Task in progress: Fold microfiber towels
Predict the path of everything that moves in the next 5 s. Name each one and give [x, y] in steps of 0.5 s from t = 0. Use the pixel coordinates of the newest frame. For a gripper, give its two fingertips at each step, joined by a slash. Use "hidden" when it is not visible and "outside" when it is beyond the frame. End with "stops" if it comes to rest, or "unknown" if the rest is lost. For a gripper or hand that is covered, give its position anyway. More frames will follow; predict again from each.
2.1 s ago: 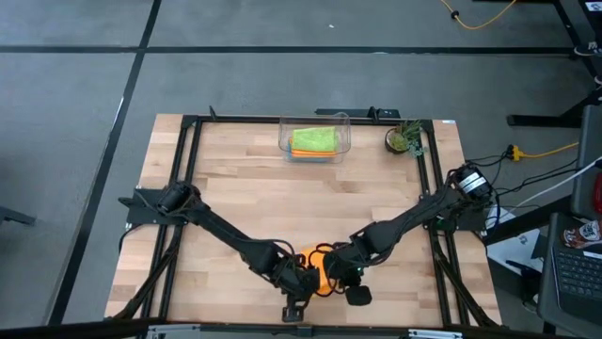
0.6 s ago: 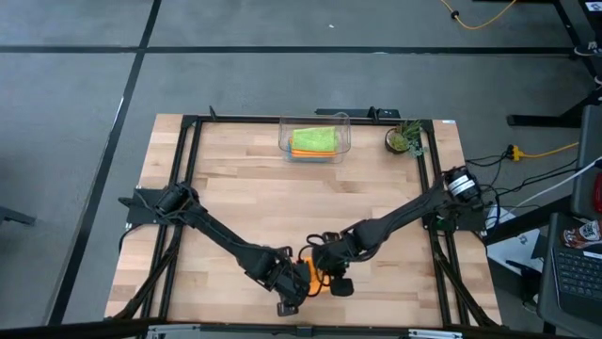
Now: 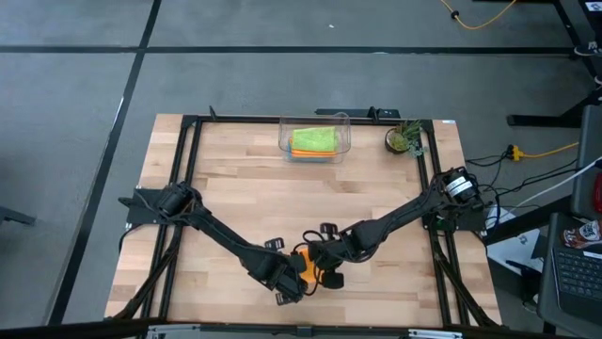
orange microfiber towel: [303, 267] [301, 265] [300, 266] [300, 267] [299, 268] [298, 268] [298, 268] [297, 269] [296, 223] [296, 177] [305, 140]
robot's left gripper: [288, 270]/[289, 272] [277, 256]/[280, 267] [276, 274]/[282, 284] [286, 284]/[290, 295] [284, 278]/[288, 289] [281, 272]/[285, 282] [281, 271]/[285, 280] [281, 270]/[285, 280] [282, 274]/[286, 283] [264, 249]/[268, 260] [268, 230]/[271, 240]
robot's right gripper: [317, 261]/[317, 259] [313, 252]/[312, 240] [313, 250]/[313, 235] [309, 254]/[307, 241] [303, 263]/[299, 247] [305, 272]/[302, 257] [307, 283]/[303, 268] [303, 275]/[302, 267] [301, 267]/[301, 266] [296, 210]/[296, 209] [312, 132]/[312, 131]

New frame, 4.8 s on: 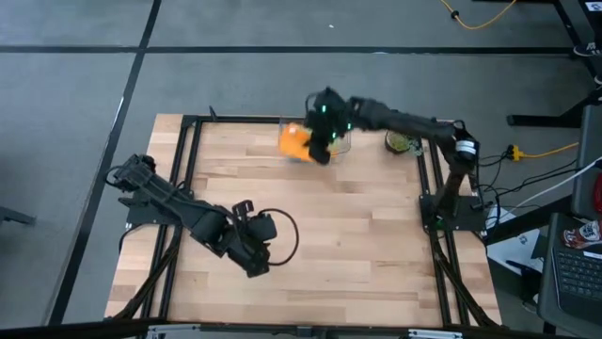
orange microfiber towel: [300, 142] [311, 137] [312, 139] [312, 139] [312, 139] [313, 140] stops
robot's left gripper: [265, 234]/[268, 245] [271, 224]/[273, 234] [272, 221]/[274, 232] [272, 221]/[274, 232] [273, 223]/[275, 234] [260, 192]/[263, 204] stops
robot's right gripper: [303, 150]/[303, 149] [313, 137]/[313, 136] [315, 142]/[315, 137] [319, 124]/[321, 113] [324, 119]/[329, 111] [305, 124]/[310, 116] [315, 143]/[323, 135] [301, 144]/[308, 135] [301, 156]/[307, 148] [303, 145]/[311, 137] [301, 141]/[311, 136]

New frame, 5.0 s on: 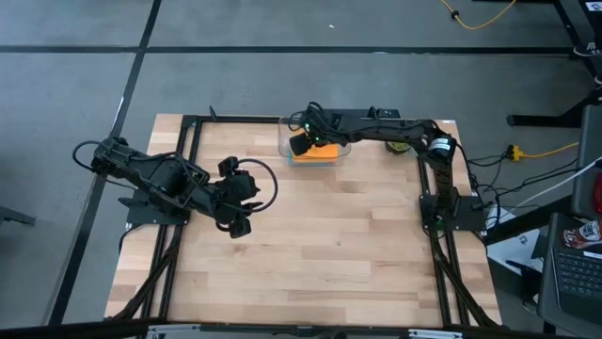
robot's left gripper: [260, 192]/[263, 203] [261, 191]/[263, 203] [249, 177]/[251, 188] [240, 165]/[242, 174] [234, 168]/[236, 176] [239, 178]/[239, 186] stops
robot's right gripper: [301, 141]/[311, 136] [301, 155]/[310, 149] [286, 152]/[292, 142] [322, 178]/[326, 162] [333, 189]/[336, 174] [352, 195]/[352, 181] [374, 203]/[371, 190] [382, 206]/[379, 193] stops

